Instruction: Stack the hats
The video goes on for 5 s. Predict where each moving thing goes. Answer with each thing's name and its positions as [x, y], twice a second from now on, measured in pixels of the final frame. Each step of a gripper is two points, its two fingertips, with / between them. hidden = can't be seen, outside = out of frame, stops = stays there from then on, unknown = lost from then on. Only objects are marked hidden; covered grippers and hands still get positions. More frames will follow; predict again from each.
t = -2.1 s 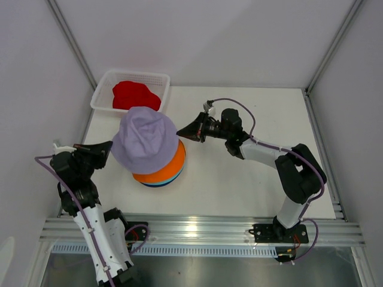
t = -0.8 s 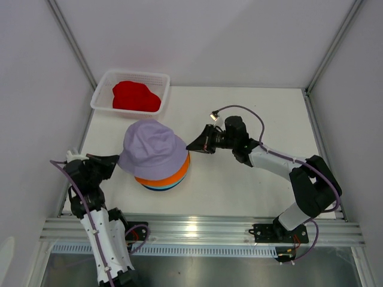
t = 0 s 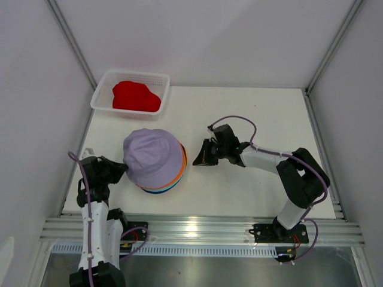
red bucket hat: [135, 97] [135, 97] [135, 97] [135, 97] [135, 97] [136, 98] [124, 77] [129, 87] [140, 111] [145, 135] [148, 142]
robot's left gripper: [126, 165]/[126, 165] [122, 167]/[126, 161] [93, 132]/[106, 120] [106, 95]/[117, 85] [113, 95]/[123, 85] [122, 96]/[124, 94] [119, 77]/[119, 77] [113, 57]/[113, 57] [125, 98]/[125, 98] [132, 126]/[132, 126] [124, 131]/[130, 127]
robot's right gripper: [193, 164]/[193, 164] [198, 153]/[199, 153] [185, 116]/[195, 117] [203, 102]/[215, 103] [206, 100]/[217, 103] [211, 94]/[221, 99] [209, 90]/[219, 96] [191, 83]/[199, 84] [183, 103]/[191, 102] [187, 112]/[197, 110] [180, 122]/[190, 123]

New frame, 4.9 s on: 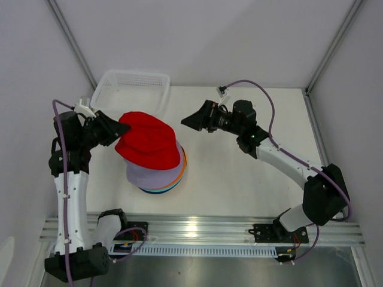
red bucket hat: [147, 142] [149, 143] [150, 143] [150, 142] [149, 145] [149, 152] [150, 156] stops
robot's left gripper: [126, 128]/[129, 126] [111, 146]/[126, 134] [121, 169]/[127, 154] [122, 156]/[123, 153] [119, 154]/[119, 154] [125, 174]/[125, 174] [131, 175]/[131, 175] [132, 176]/[132, 176] stops
robot's right gripper: [182, 121]/[191, 122] [175, 127]/[183, 128] [166, 128]/[174, 128] [162, 127]/[170, 127] [161, 130]/[169, 130] [162, 131]/[171, 132] [173, 115]/[183, 117] [167, 132]/[175, 135] [167, 134]/[171, 136] [169, 138]/[169, 138] [171, 139]/[171, 139]

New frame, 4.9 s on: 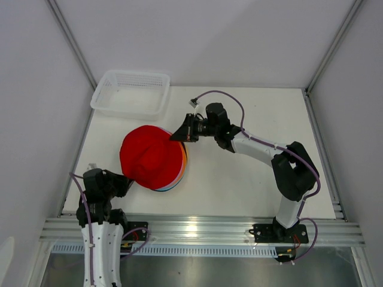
red bucket hat: [151, 157] [152, 154] [153, 151] stops
robot's left gripper: [134, 178]/[134, 178] [98, 163]/[108, 148] [108, 146]/[113, 138] [120, 140]/[124, 133] [123, 141]/[124, 139] [122, 143]/[122, 143] [123, 156]/[123, 154] [114, 148]/[120, 139] [118, 148]/[123, 139] [123, 147]/[126, 141] [124, 146]/[124, 146]
robot's right gripper: [171, 139]/[171, 139] [170, 135]/[170, 135] [171, 132]/[171, 132] stops

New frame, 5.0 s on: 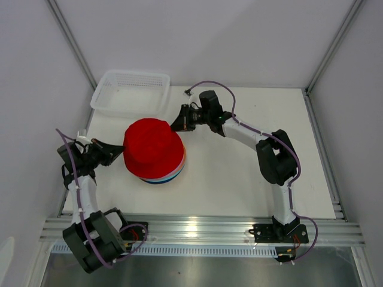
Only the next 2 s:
robot's left gripper: [124, 147]/[124, 147] [131, 154]/[131, 154] [113, 154]/[120, 147] [93, 134]/[113, 124] [93, 147]/[114, 138]
robot's right gripper: [169, 130]/[169, 130] [170, 130]/[170, 130] [171, 125]/[177, 126] [194, 113]/[195, 112] [184, 156]/[184, 156]

